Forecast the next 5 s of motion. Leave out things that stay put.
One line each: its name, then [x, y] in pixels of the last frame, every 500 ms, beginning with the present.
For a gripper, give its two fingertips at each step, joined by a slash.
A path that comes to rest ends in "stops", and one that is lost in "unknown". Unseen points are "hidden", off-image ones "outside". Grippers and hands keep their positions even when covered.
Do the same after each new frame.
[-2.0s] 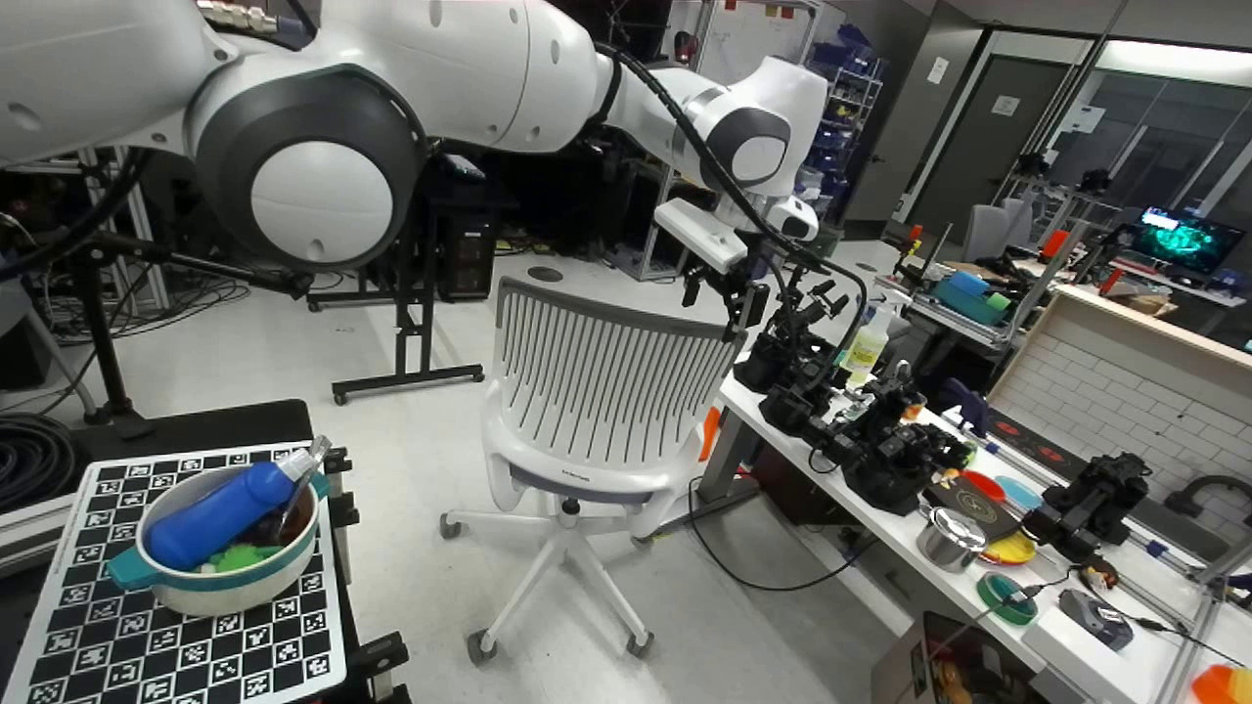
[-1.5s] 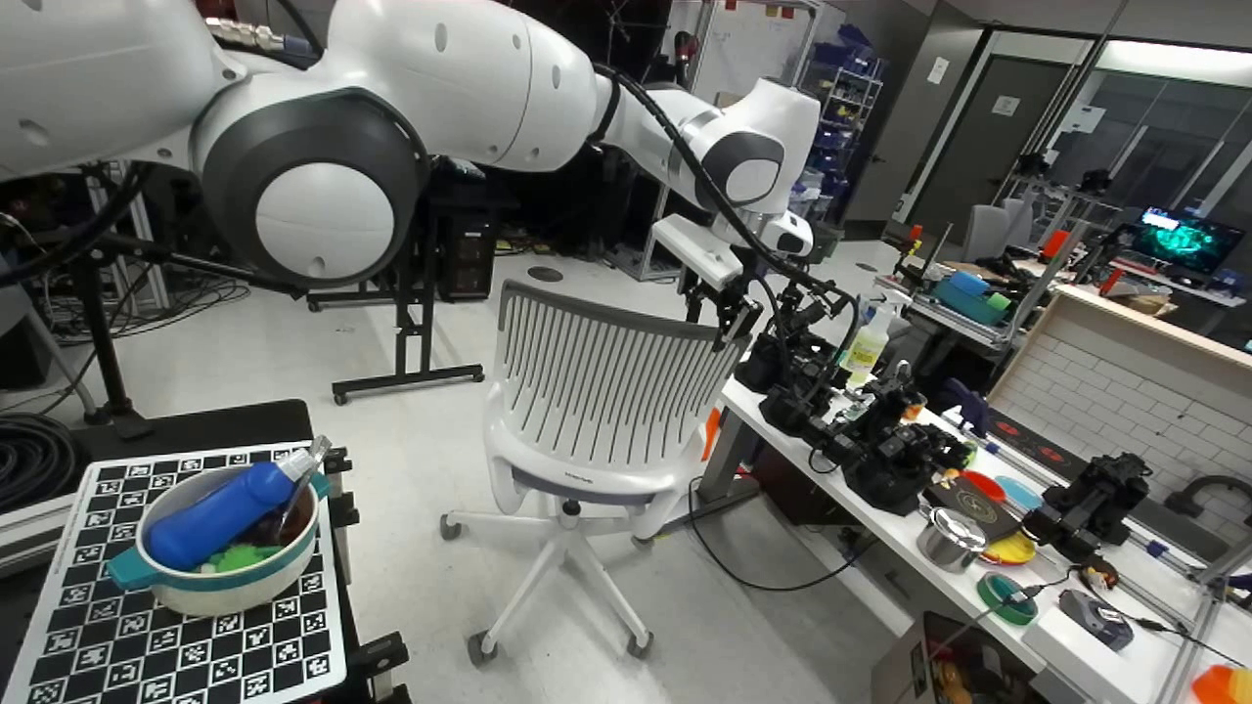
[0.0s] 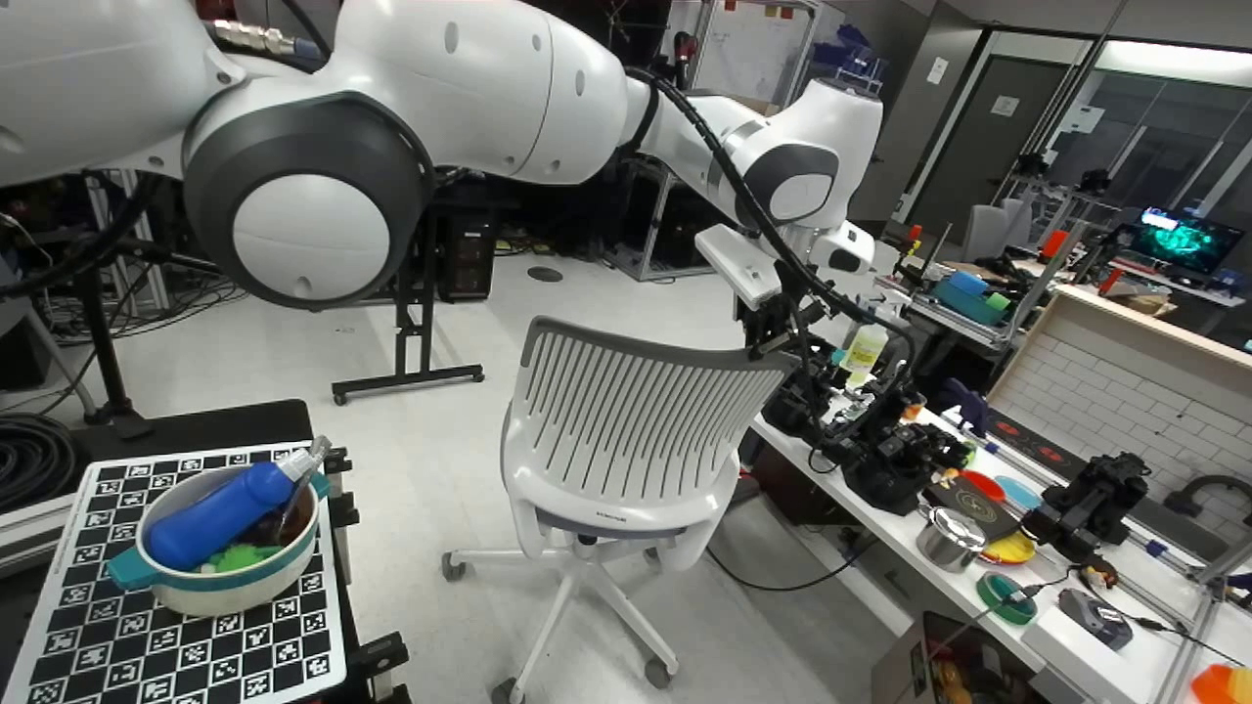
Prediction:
white and grey office chair: [620, 483] [608, 470] [599, 460] [599, 460] [599, 460] [597, 456] stops
gripper: [755, 361]/[751, 356] [739, 348]/[735, 344] [723, 343]/[720, 339] [722, 344]/[719, 339] [720, 344]/[717, 340] [708, 344]/[707, 339] [707, 343]/[706, 339] [702, 340]/[702, 335] [695, 342]/[694, 336] [693, 353]/[692, 329] [720, 342]/[717, 317]

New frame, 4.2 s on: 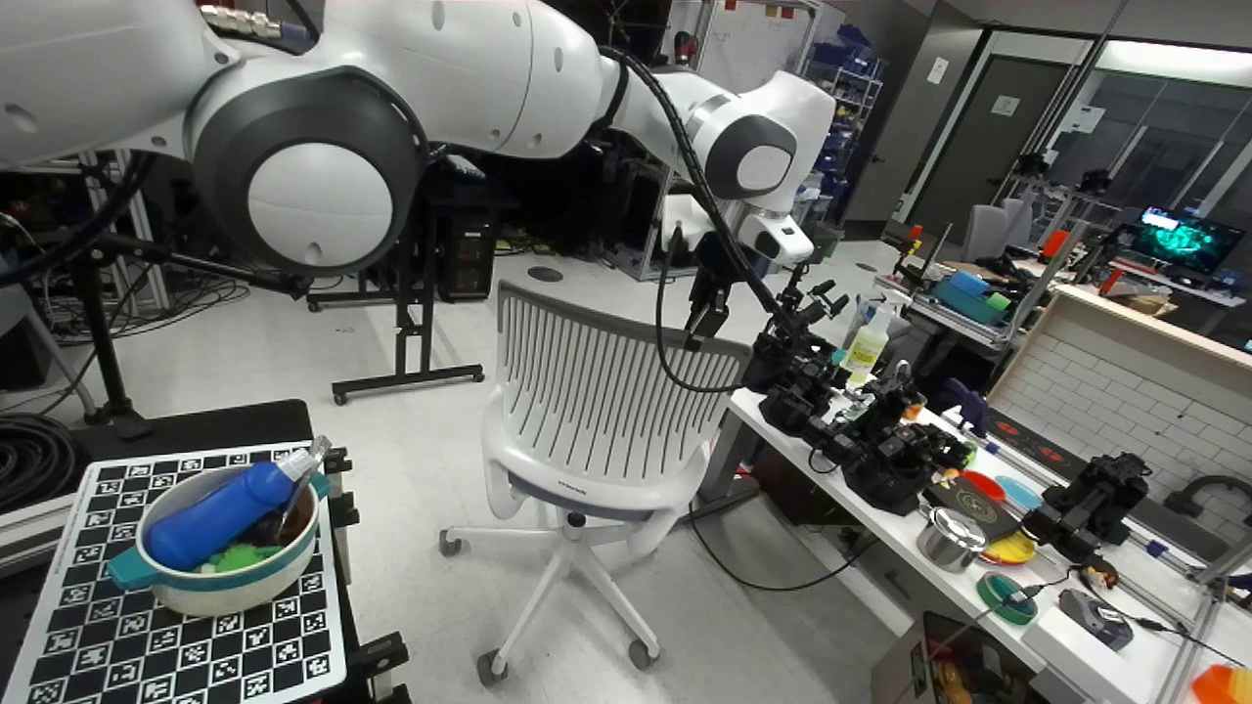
gripper: [691, 350]/[690, 337] [703, 350]/[702, 320] [724, 334]/[722, 316] [719, 325]/[718, 319] [707, 325]/[699, 302] [708, 328]/[696, 297] [706, 333]/[694, 302] [691, 381]/[680, 350] [705, 380]/[700, 364] [703, 373]/[701, 366] [691, 364]/[689, 357]

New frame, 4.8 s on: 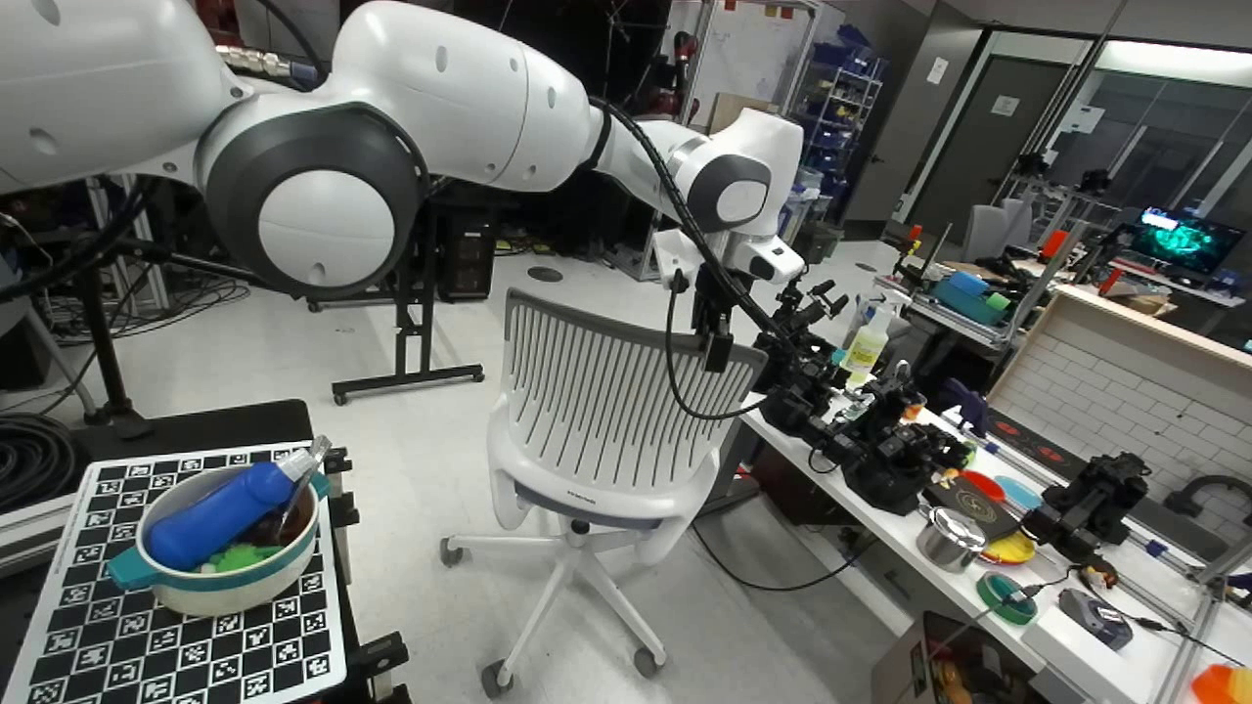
white and grey office chair: [601, 460] [582, 439] [563, 419] [542, 402] [528, 392] [533, 397] [538, 402] [542, 405] [543, 405] [544, 405] [549, 413]
gripper: [700, 371]/[698, 363] [670, 348]/[669, 342] [626, 326]/[626, 320] [584, 306]/[585, 300] [562, 295]/[564, 289] [568, 299]/[570, 293] [579, 306]/[581, 300] [590, 313]/[591, 307] [587, 313]/[588, 307] [585, 322]/[586, 307] [597, 329]/[598, 307]

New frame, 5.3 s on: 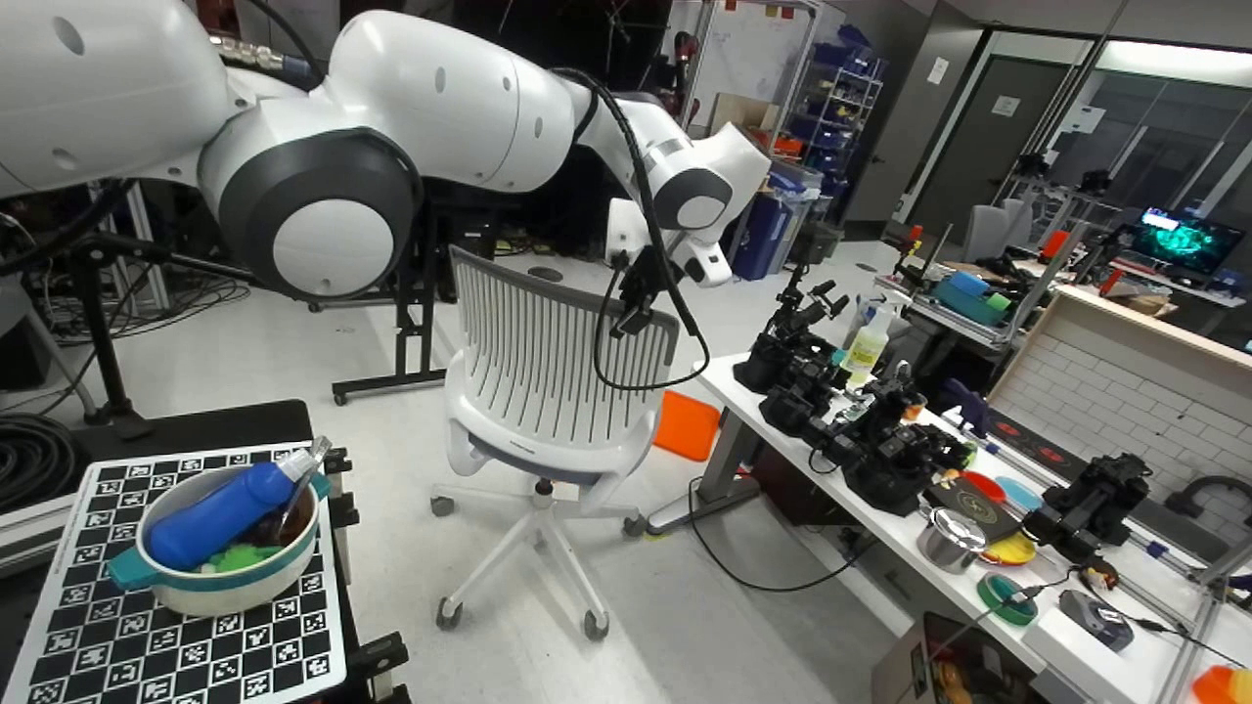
white and grey office chair: [552, 418] [568, 461] [568, 462] [565, 454] [558, 432] [556, 430] [556, 430] [570, 459] [593, 512] [597, 522] [589, 510]
gripper: [614, 338]/[615, 321] [662, 368]/[661, 359] [674, 385]/[673, 376] [649, 364]/[650, 356] [626, 346]/[629, 340] [618, 345]/[624, 331] [622, 354]/[631, 333] [659, 381]/[664, 365] [712, 430]/[716, 419] [724, 447]/[729, 436] [702, 425]/[707, 414]

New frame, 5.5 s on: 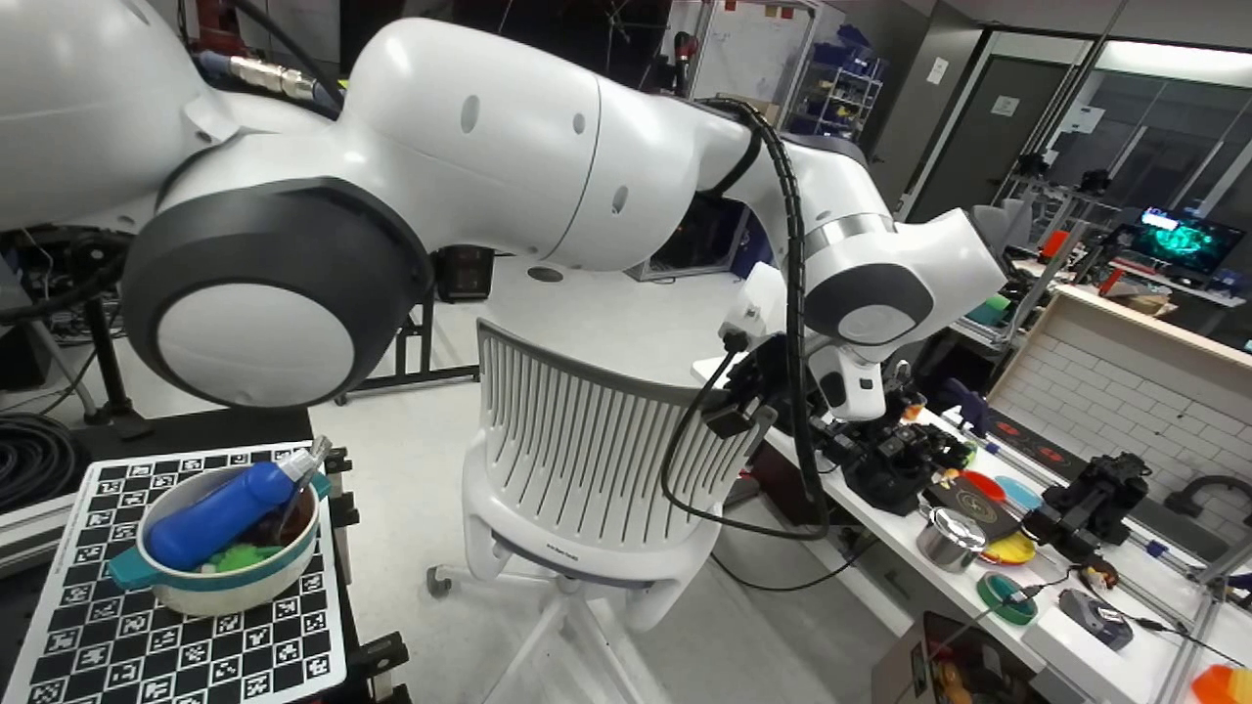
gripper: [702, 425]/[707, 414] [702, 437]/[715, 405] [721, 451]/[737, 404] [736, 459]/[740, 404] [747, 464]/[741, 404] [744, 444]/[739, 408] [745, 425]/[744, 418] [758, 454]/[759, 447] [738, 447]/[740, 441] [692, 421]/[695, 416] [649, 392]/[651, 385]

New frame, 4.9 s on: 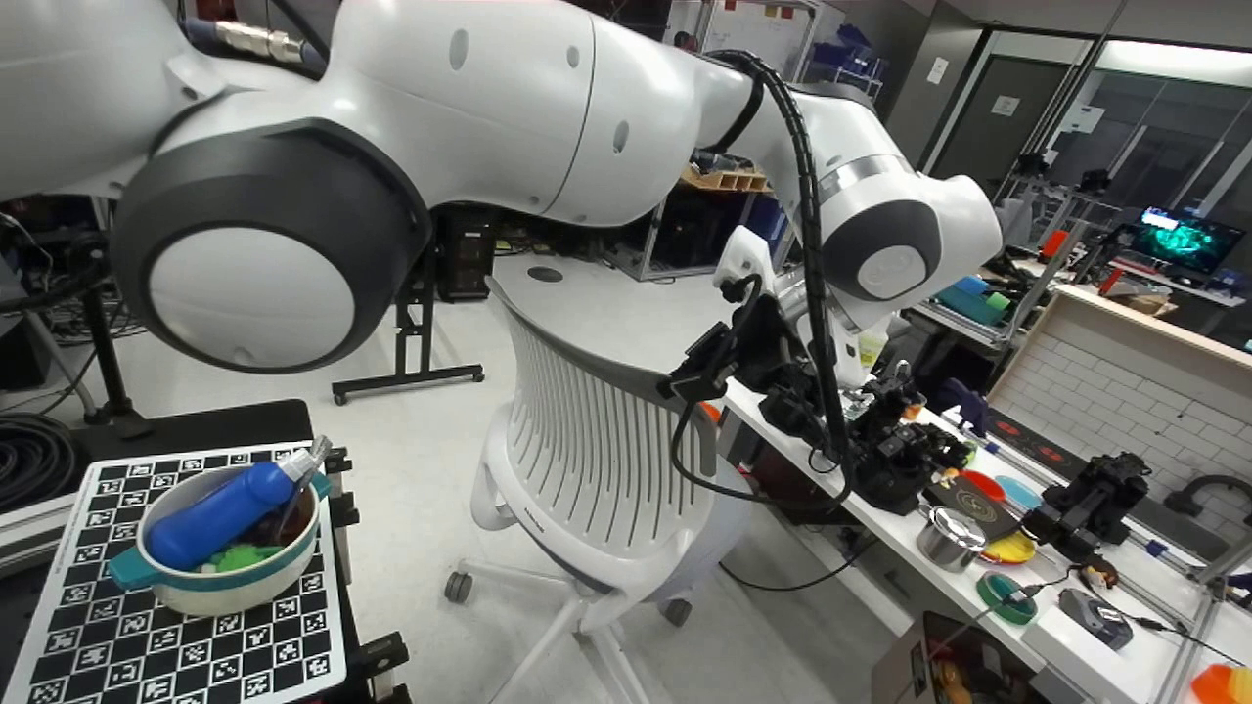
white and grey office chair: [599, 505] [606, 494] [612, 481] [615, 474] stops
gripper: [659, 397]/[661, 393] [611, 382]/[619, 363] [597, 335]/[606, 308] [651, 319]/[655, 286] [668, 453]/[660, 398] [671, 506]/[656, 463] [682, 485]/[672, 463] [664, 463]/[659, 413] [646, 449]/[659, 402] [621, 412]/[649, 375] [598, 389]/[634, 361]

